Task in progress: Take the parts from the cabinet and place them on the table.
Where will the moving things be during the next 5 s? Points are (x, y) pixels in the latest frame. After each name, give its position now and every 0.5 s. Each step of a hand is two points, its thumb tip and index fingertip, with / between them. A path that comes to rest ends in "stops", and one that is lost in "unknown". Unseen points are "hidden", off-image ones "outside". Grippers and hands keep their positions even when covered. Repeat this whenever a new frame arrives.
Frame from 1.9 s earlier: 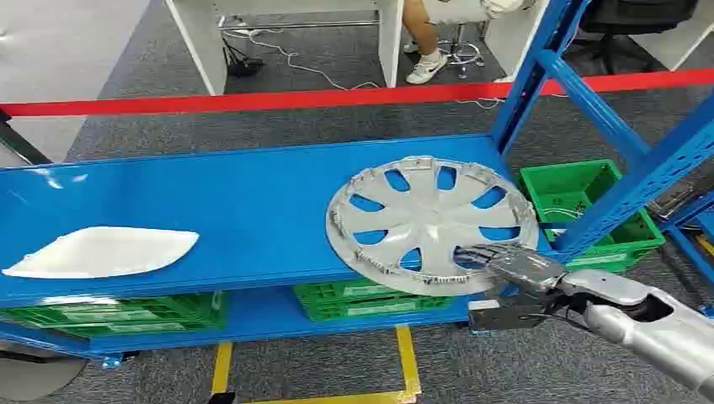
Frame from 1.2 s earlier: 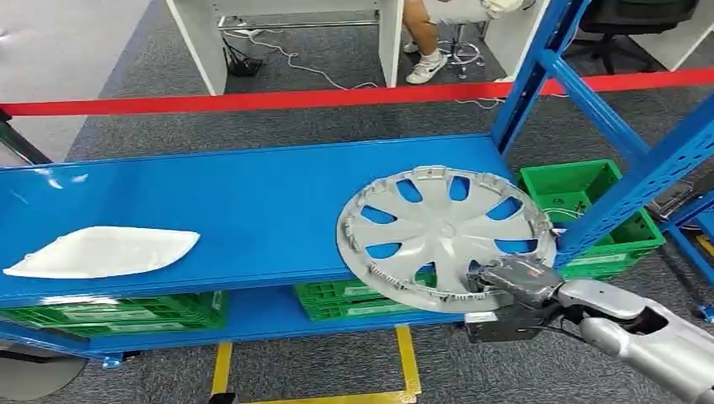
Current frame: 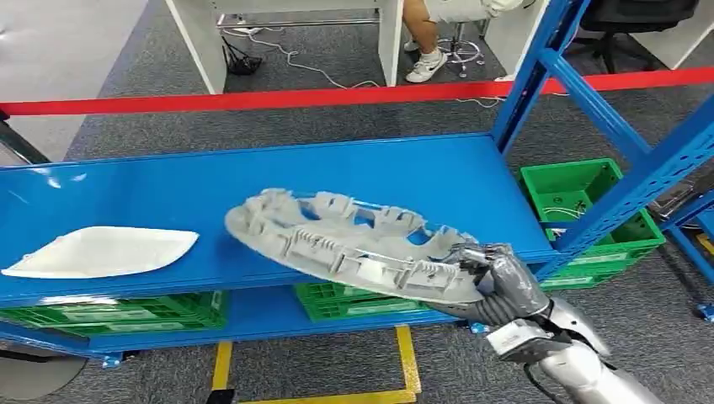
gray hubcap: (357, 247) (350, 243) (328, 219) (307, 179) (298, 169) (297, 180) (297, 185) (302, 184) (307, 183) (309, 179) (315, 172)
right robot hand: (430, 301)/(442, 260) (425, 297)/(448, 252) (437, 277)/(466, 233) (451, 249)/(474, 196) (452, 239)/(473, 183) (446, 242)/(467, 186) (443, 243)/(465, 186) (448, 241)/(470, 185) (452, 236)/(474, 182) (453, 229)/(475, 177) (455, 220)/(477, 167)

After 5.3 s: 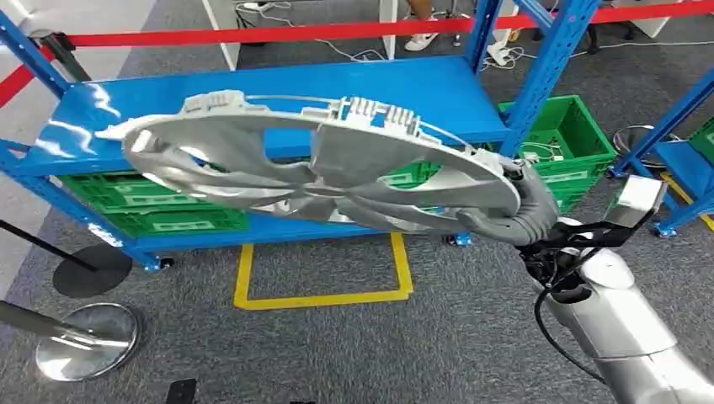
gray hubcap: (320, 167) (328, 184) (333, 186) (336, 186) (338, 184) (345, 189) (366, 218) (374, 218) (388, 218) (404, 218) (413, 222)
right robot hand: (457, 214)/(477, 160) (459, 225)/(479, 175) (461, 228)/(481, 177) (463, 228)/(483, 179) (465, 228)/(486, 180) (480, 240)/(501, 187) (502, 273)/(525, 218) (514, 279)/(539, 221) (528, 282)/(554, 222) (543, 285)/(570, 223) (547, 287)/(572, 230)

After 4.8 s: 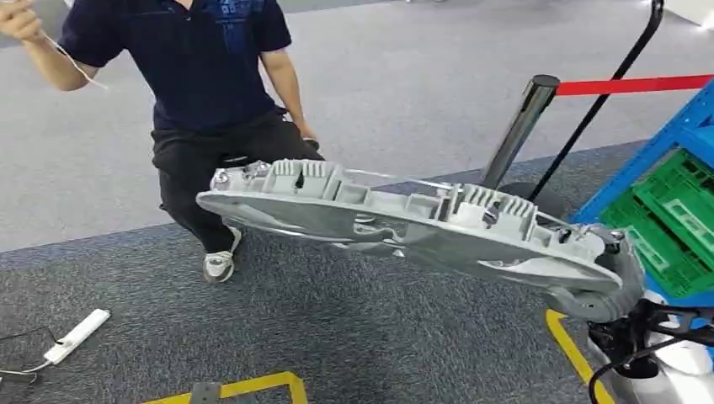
gray hubcap: (408, 227) (414, 216) (416, 205) (413, 201) (414, 202) (421, 198) (422, 200) (422, 201) (421, 202) (417, 202) (424, 200)
right robot hand: (544, 290)/(570, 232) (546, 282)/(572, 225) (544, 273)/(571, 217) (541, 270)/(569, 214) (541, 271)/(568, 215) (543, 269)/(571, 212) (545, 270)/(573, 213) (544, 270)/(572, 214) (543, 270)/(570, 215) (541, 271)/(567, 217) (546, 272)/(573, 215)

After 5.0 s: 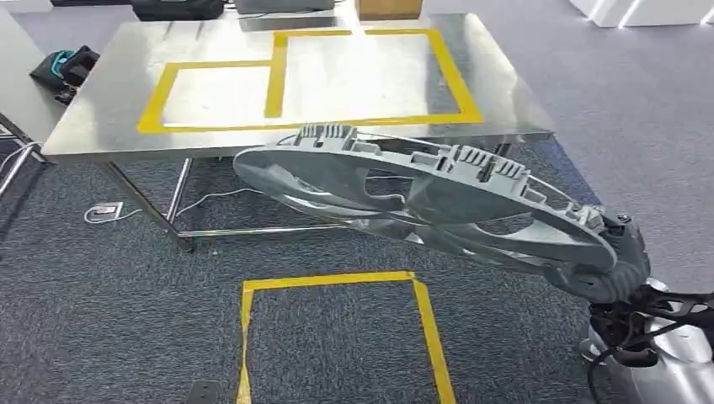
gray hubcap: (424, 200) (431, 198) (436, 211) (432, 237) (422, 243) (405, 241) stops
right robot hand: (546, 272)/(573, 215) (551, 276)/(579, 218) (536, 272)/(560, 219) (532, 289)/(552, 236) (525, 294)/(543, 235) (510, 288)/(522, 227) stops

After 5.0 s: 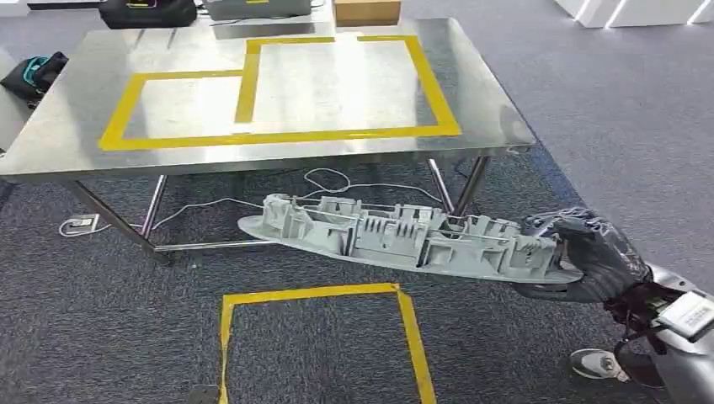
gray hubcap: (411, 240) (409, 242) (414, 242) (423, 242) (433, 242) (542, 195) (602, 181) (528, 180) (487, 175) (502, 168) (490, 168)
right robot hand: (514, 287)/(527, 224) (505, 285)/(523, 225) (505, 284)/(524, 225) (512, 283)/(529, 223) (519, 282)/(533, 222) (594, 231)/(602, 187) (625, 221)/(616, 186) (535, 224)/(519, 203) (503, 218)/(484, 199) (517, 208)/(500, 188) (508, 208)/(493, 186)

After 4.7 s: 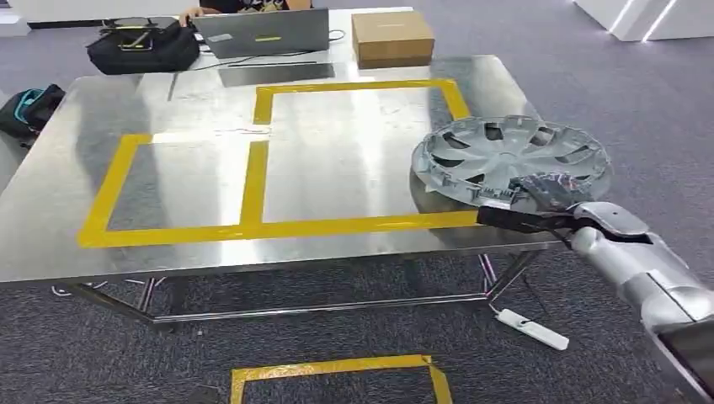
gray hubcap: (511, 165) (477, 169) (442, 173) (415, 177) (412, 179) (410, 180) (412, 181) (413, 181) (399, 172) (405, 157) (375, 150)
right robot hand: (525, 204)/(510, 183) (497, 210)/(481, 189) (469, 215)/(452, 194) (446, 220)/(430, 195) (442, 218)/(433, 177) (438, 217)/(437, 159) (497, 261)/(510, 177) (522, 287)/(547, 198) (532, 285)/(554, 195) (546, 274)/(563, 189) (558, 268)/(572, 183)

